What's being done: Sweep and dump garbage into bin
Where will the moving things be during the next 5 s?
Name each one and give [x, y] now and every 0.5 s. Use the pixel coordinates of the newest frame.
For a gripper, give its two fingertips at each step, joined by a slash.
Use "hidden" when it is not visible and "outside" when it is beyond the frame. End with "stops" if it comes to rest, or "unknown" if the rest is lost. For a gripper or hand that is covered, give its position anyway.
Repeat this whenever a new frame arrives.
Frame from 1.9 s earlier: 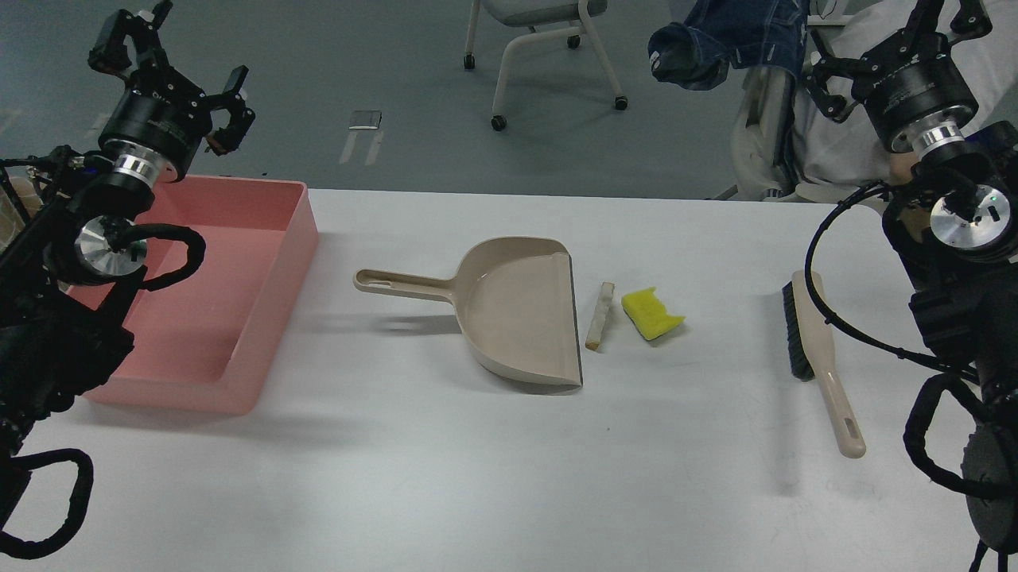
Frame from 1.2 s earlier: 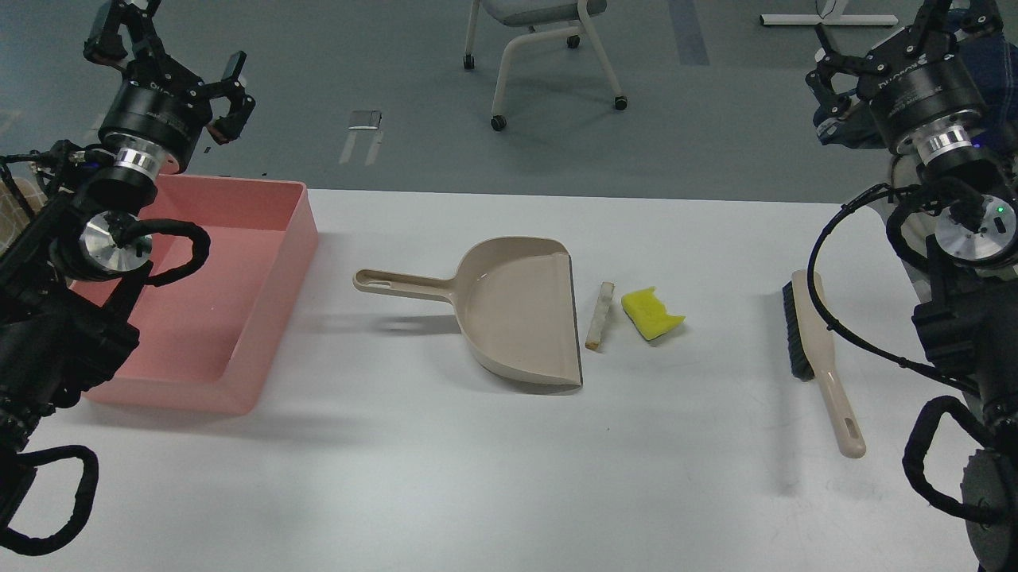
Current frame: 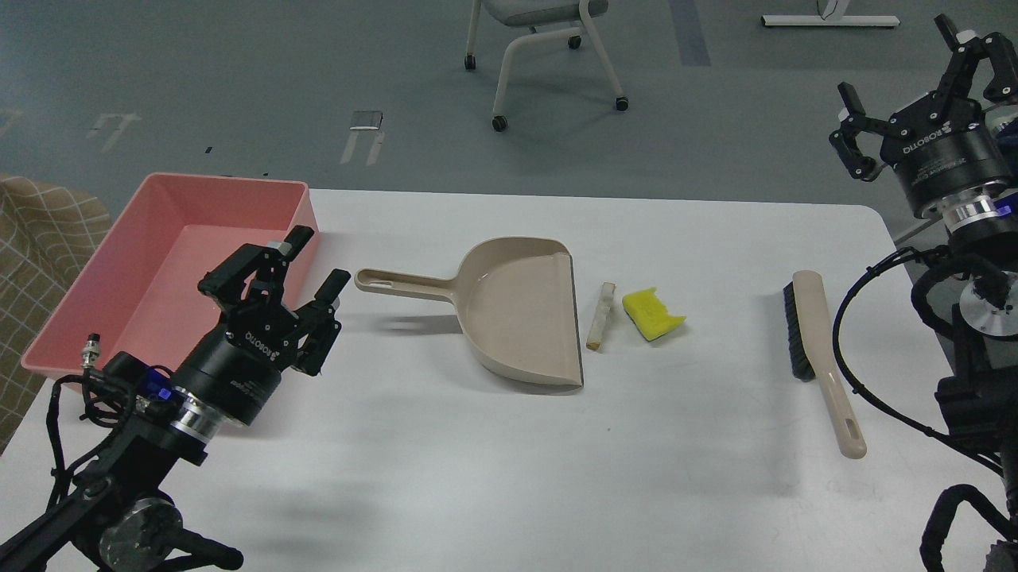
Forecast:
beige dustpan: [498, 308] [498, 308] [498, 308] [498, 308] [498, 308] [498, 308] [503, 302] [501, 288] stops
robot's left gripper: [320, 242]/[347, 276] [383, 285]/[387, 317] [398, 275]/[400, 308] [395, 270]/[396, 304] [390, 252]/[391, 286] [407, 253]/[409, 285] [414, 269]/[415, 282] [418, 270]/[418, 275] [411, 259]/[411, 263] stops
robot's right gripper: [945, 21]/[853, 81] [946, 28]/[854, 88] [958, 46]/[865, 103] [959, 33]/[864, 92] [960, 33]/[866, 92] [961, 35]/[866, 94] [961, 37]/[867, 95] [966, 35]/[871, 94] [1012, 21]/[949, 98] [920, 156]/[949, 191] [840, 334]/[889, 357]

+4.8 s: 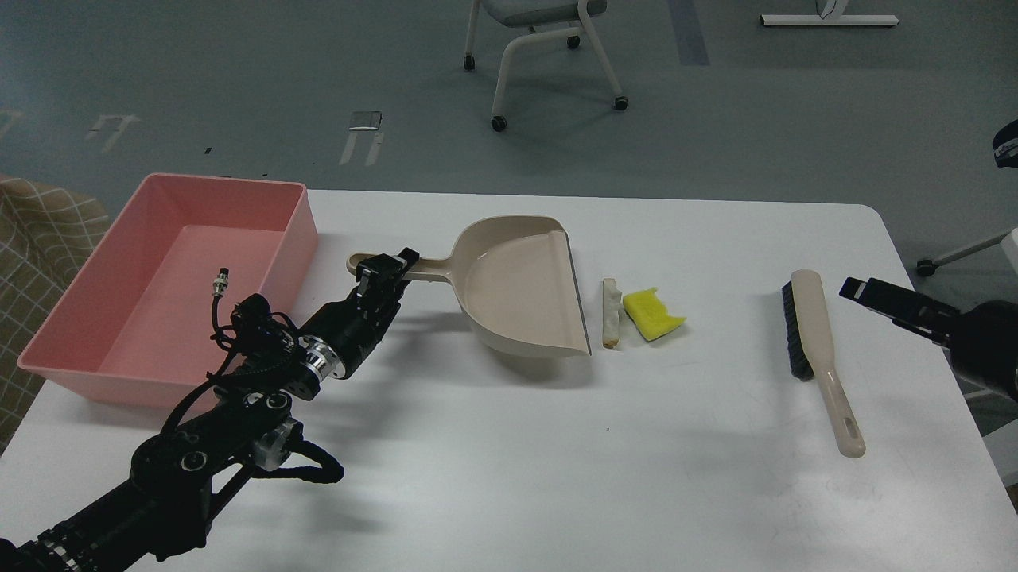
beige dustpan: [498, 284] [500, 281] [504, 279] [503, 284] [500, 291] [496, 299] [489, 306] [486, 305] [482, 298] [479, 279] [480, 263]
beige hand brush: [821, 353] [821, 353] [821, 353] [808, 349] [783, 342] [747, 331] [668, 314] [597, 315] [585, 289] [717, 288] [828, 336]
yellow sponge piece: [651, 315] [651, 315] [651, 315] [651, 315] [651, 315] [648, 314] [621, 311] [557, 302] [502, 289] [513, 278] [513, 262]
bread slice: [611, 313] [611, 313] [611, 313] [611, 313] [611, 313] [610, 313] [590, 309] [532, 300] [484, 291] [484, 270] [485, 255]
robot's left gripper: [412, 258]/[412, 263] [418, 254]/[418, 259] [419, 252]/[418, 257] [418, 254]/[418, 259] [417, 255]/[416, 260] [411, 276]/[410, 281] [405, 279]/[404, 283] [404, 276]/[404, 281] [398, 268]/[397, 273] [392, 252]/[392, 257] [390, 244]/[390, 249]
robot's right gripper: [842, 291]/[890, 316] [823, 360]/[867, 380] [814, 373]/[848, 387] [814, 385]/[831, 392] [823, 382]/[823, 382] [747, 362]/[747, 362] [680, 351]/[680, 351] [598, 350]/[598, 350] [589, 330]/[589, 330] [743, 314]/[743, 314] [839, 372]/[839, 372]

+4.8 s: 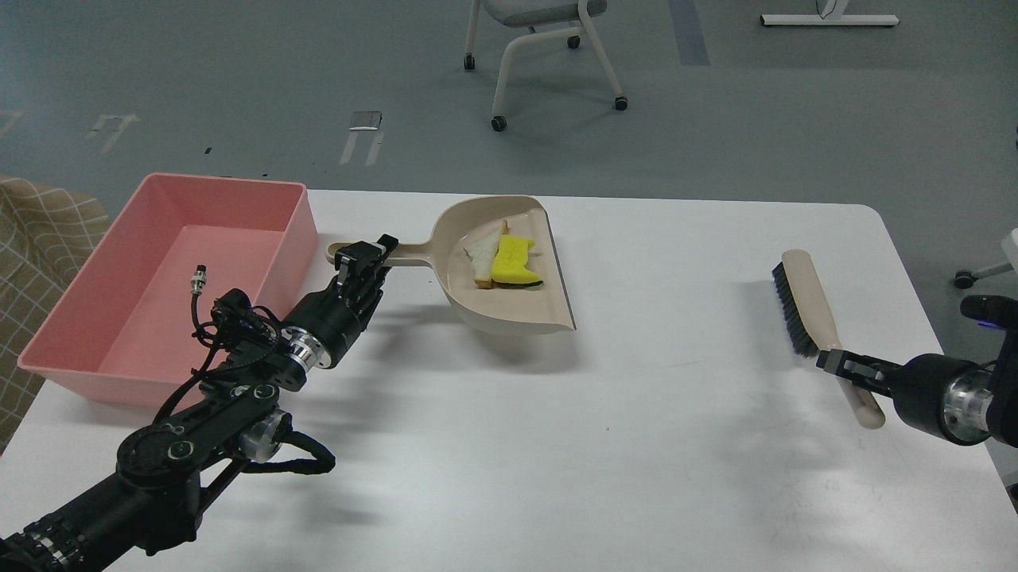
beige dustpan: [480, 264] [479, 262] [479, 257] [476, 257] [462, 245] [387, 176] [247, 165] [144, 182] [92, 182] [84, 184] [164, 107]
beige hand brush: [821, 329] [845, 353] [833, 343] [807, 348] stops
yellow sponge piece: [514, 262] [512, 261] [512, 256] [509, 254] [499, 244] [435, 179] [305, 186] [214, 222] [191, 247] [249, 301] [245, 302]
bread slice: [485, 256] [484, 254] [484, 249] [482, 248] [471, 238] [404, 170] [273, 162] [176, 181] [155, 200] [234, 290] [237, 292]
robot's left gripper: [391, 244]/[392, 249] [389, 243]/[389, 248] [389, 239]/[389, 244] [387, 239]/[388, 244] [379, 235]/[379, 240] [280, 160]/[282, 166] [137, 152]/[140, 159] [8, 158]/[10, 165] outside outside [55, 41]/[56, 48]
robot's right gripper: [824, 361]/[824, 361] [848, 387]/[848, 387] [831, 371]/[850, 379] [827, 366]/[848, 375] [838, 169]/[867, 213] [802, 121]/[791, 183] [806, 142]/[789, 204] [809, 151]/[784, 214] [831, 149]/[797, 211] [838, 142]/[798, 205] [851, 111]/[808, 178]

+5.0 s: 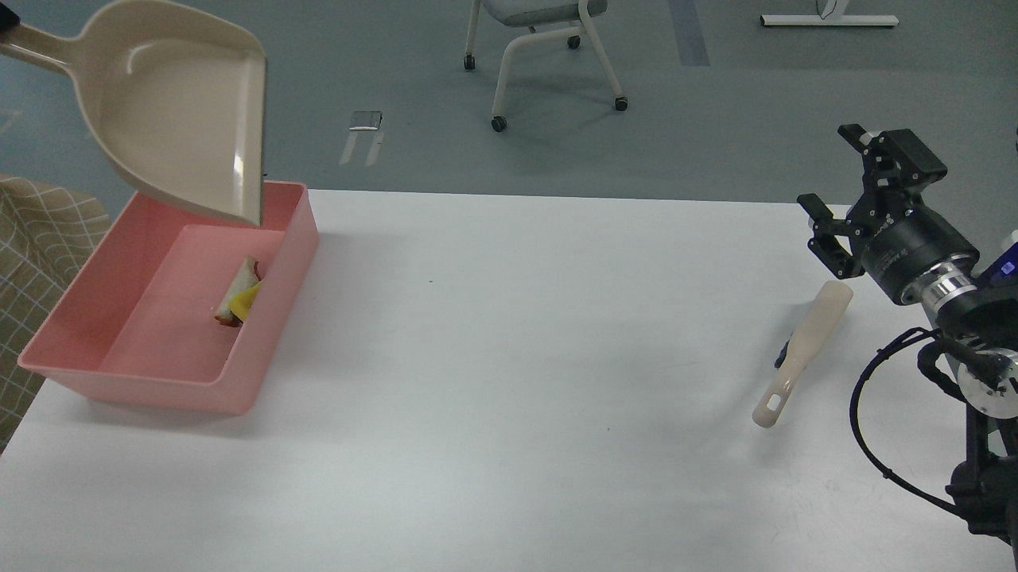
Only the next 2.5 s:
beige dustpan: [151, 102] [414, 207] [527, 279] [527, 313] stops
robot's left gripper: [42, 35]/[41, 42] [341, 183]/[342, 189] [462, 269]/[461, 277] [446, 261]/[440, 298] [391, 232]/[384, 273] [345, 129]/[351, 179]
robot's right gripper: [850, 116]/[807, 182] [857, 81]/[814, 150] [884, 69]/[834, 140] [871, 75]/[824, 145] [868, 92]/[822, 160] [870, 97]/[823, 167]

